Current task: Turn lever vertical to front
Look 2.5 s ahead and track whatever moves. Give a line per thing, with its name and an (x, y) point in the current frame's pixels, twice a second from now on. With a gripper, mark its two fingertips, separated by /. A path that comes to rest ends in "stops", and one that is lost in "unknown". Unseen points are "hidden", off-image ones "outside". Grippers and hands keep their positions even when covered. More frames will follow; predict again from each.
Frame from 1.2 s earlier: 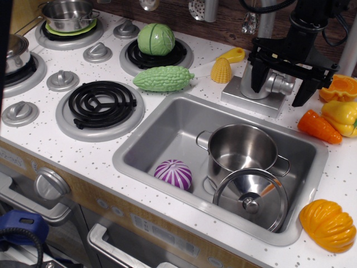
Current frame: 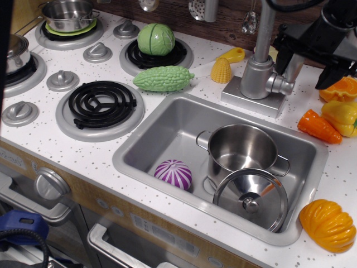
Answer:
silver faucet lever: (291, 73) (291, 73) (291, 73) (291, 73) (289, 76) (287, 83)
black robot gripper: (279, 74)/(319, 88) (281, 60)/(320, 75) (274, 59)/(311, 73) (279, 62)/(302, 71) (279, 74)/(299, 80) (276, 88)/(297, 92)

